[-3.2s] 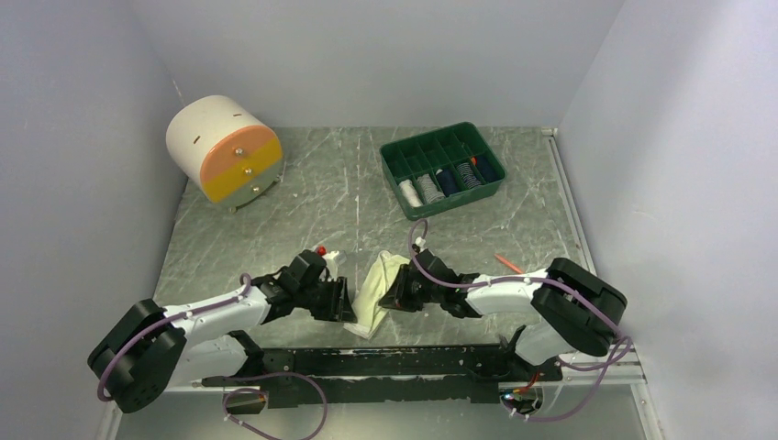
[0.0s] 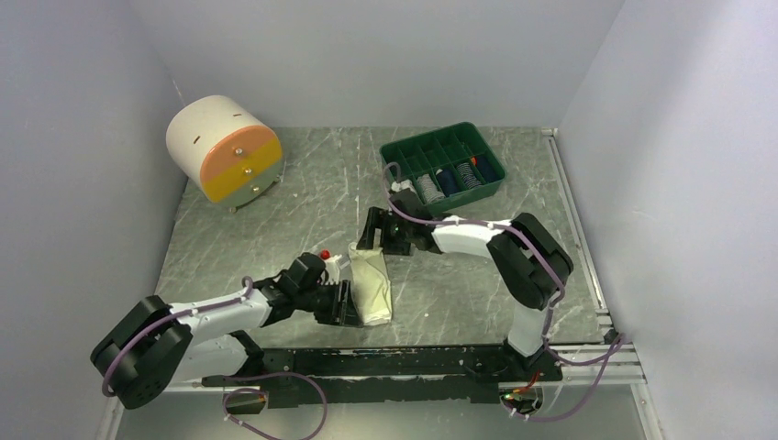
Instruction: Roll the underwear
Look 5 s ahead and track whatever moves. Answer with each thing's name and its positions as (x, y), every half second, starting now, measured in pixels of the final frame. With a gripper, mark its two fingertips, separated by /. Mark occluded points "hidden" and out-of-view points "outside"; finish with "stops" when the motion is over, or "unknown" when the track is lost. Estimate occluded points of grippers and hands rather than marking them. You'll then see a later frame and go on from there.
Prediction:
pale yellow underwear: (371, 286) (370, 285) (370, 285) (370, 284) (369, 284) (369, 284) (368, 283) (367, 281) (361, 278) stops
robot's left gripper: (352, 323)/(362, 324) (333, 317)/(349, 317) (332, 314)/(349, 313) (334, 314)/(351, 312) (346, 320)/(360, 314) (352, 321)/(362, 313) (357, 321)/(364, 315) (361, 318)/(361, 317) (341, 308)/(342, 307) stops
robot's right gripper: (359, 246)/(383, 251) (381, 285)/(404, 289) (381, 302)/(395, 307) (385, 310)/(389, 311) (384, 313)/(385, 313) (381, 314)/(382, 314) (378, 315)/(379, 316) (373, 308)/(381, 313) (370, 294)/(380, 276) (369, 330)/(361, 307) (359, 327)/(352, 312)

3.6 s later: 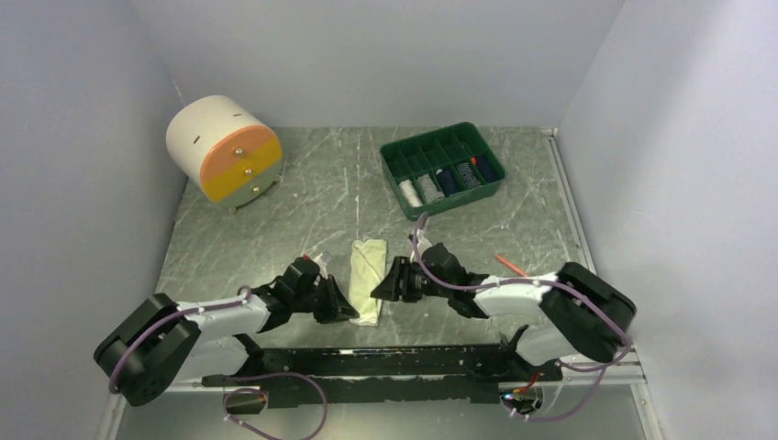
robot's left gripper: (356, 315)/(357, 314) (341, 308)/(342, 308) (342, 308)/(343, 308) (342, 308)/(343, 308) (342, 309)/(342, 308) (341, 309)/(342, 308) (332, 309)/(344, 303) (322, 308)/(336, 300) (320, 304)/(335, 297) (320, 299)/(335, 293) (322, 304)/(340, 298)
robot's right gripper: (372, 294)/(382, 294) (367, 308)/(370, 284) (366, 330)/(358, 309) (360, 328)/(352, 313) (359, 321)/(353, 306) (358, 314)/(356, 309) (356, 319)/(356, 318) (353, 326)/(353, 326) (353, 317)/(354, 317) (354, 311)/(354, 311) (355, 309)/(355, 309)

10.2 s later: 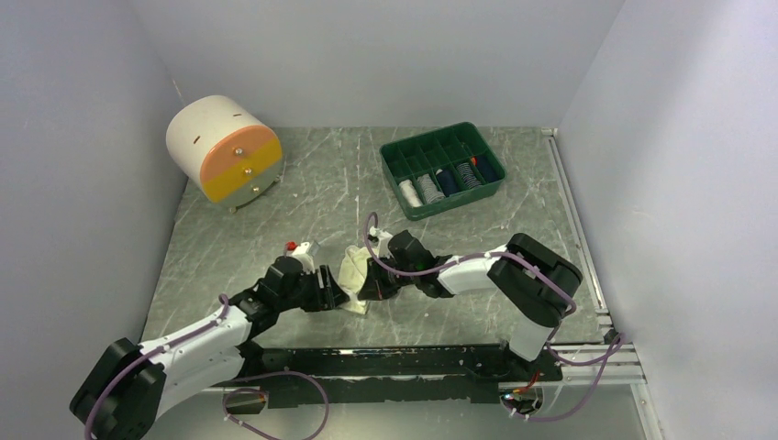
robot's left gripper: (332, 297)/(348, 296) (332, 295)/(345, 292) (335, 294)/(346, 291) (335, 293)/(347, 291) (337, 292)/(348, 290) (336, 292)/(348, 290) (329, 294)/(348, 289) (328, 309)/(342, 297) (332, 312)/(338, 306) stops
robot's right gripper: (360, 296)/(360, 296) (356, 296)/(363, 292) (358, 279)/(377, 263) (357, 303)/(367, 276) (356, 325)/(356, 304) (357, 308)/(358, 301) (354, 310)/(354, 310) (350, 316)/(350, 315) (347, 316)/(348, 315) (346, 323)/(348, 310) (347, 315)/(347, 315)

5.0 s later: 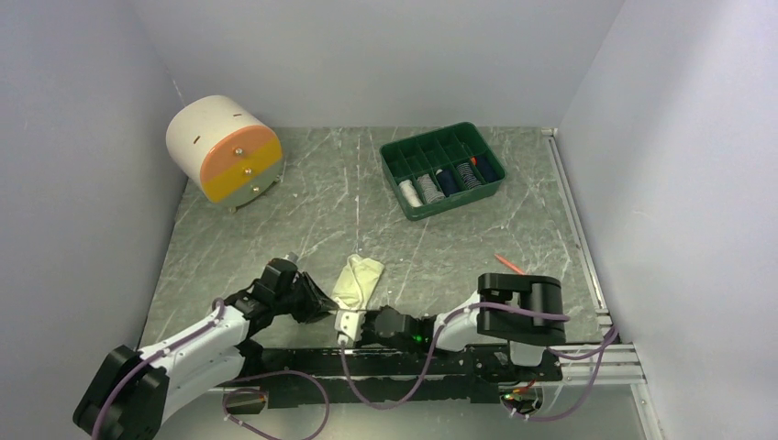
robot's left gripper: (330, 312)/(336, 306) (314, 311)/(330, 298) (308, 315)/(326, 302) (312, 310)/(323, 302) (322, 309)/(331, 304) (323, 311)/(332, 306) (330, 306)/(337, 302) stops
robot's right gripper: (347, 316)/(347, 315) (344, 325)/(344, 324) (343, 321)/(343, 320) (346, 314)/(346, 314) (347, 312)/(347, 312) (347, 311)/(348, 311) (348, 308)/(351, 308) (345, 306)/(357, 296) (340, 313)/(349, 293) (346, 316)/(350, 304) (350, 308)/(352, 305)

